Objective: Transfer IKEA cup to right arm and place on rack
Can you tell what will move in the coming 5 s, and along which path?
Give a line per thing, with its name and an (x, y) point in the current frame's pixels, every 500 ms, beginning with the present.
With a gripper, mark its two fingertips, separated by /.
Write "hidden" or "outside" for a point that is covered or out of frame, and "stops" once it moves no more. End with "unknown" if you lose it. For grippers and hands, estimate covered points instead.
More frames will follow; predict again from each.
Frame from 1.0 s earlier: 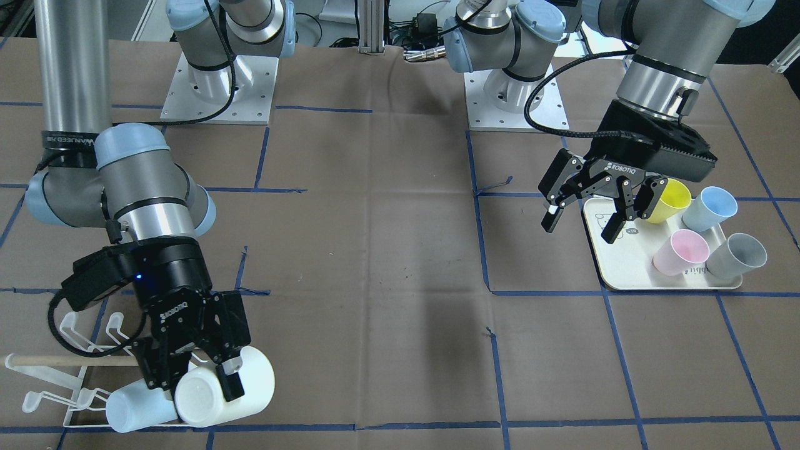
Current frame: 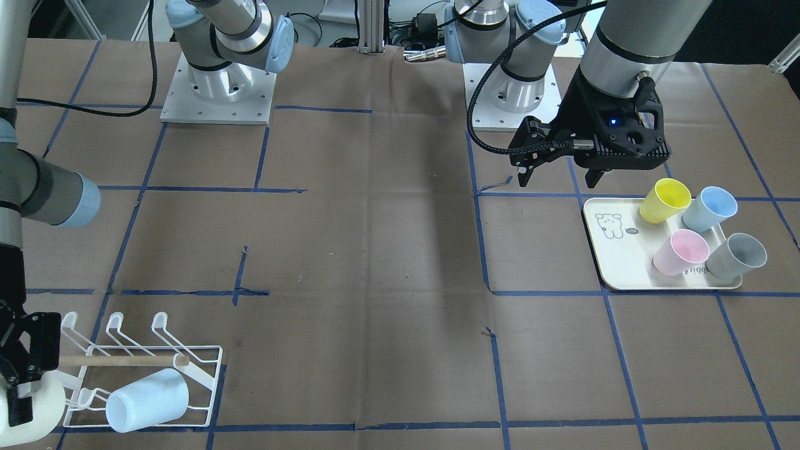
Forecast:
white cup: (22, 410) (9, 405) (2, 402) (10, 403) (18, 405) (21, 404) (35, 405) (51, 407) stops
robot's right gripper: (18, 425)/outside outside outside (2, 422)/outside (16, 419)/outside (22, 417)/outside (30, 408)/outside outside outside (38, 311)/outside (138, 260)/(78, 271)

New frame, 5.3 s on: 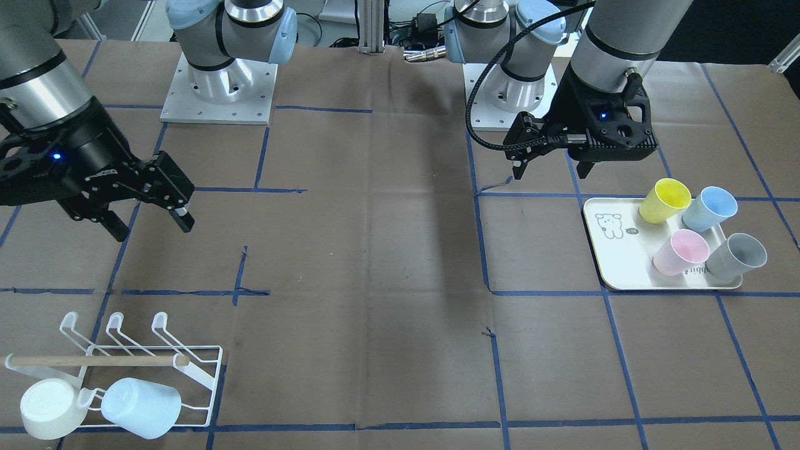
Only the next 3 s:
robot's right gripper: (190, 227)/(131, 235) (237, 167)/(181, 174) (226, 134)/(166, 135) (227, 134)/(167, 132) (236, 138)/(176, 138) stops

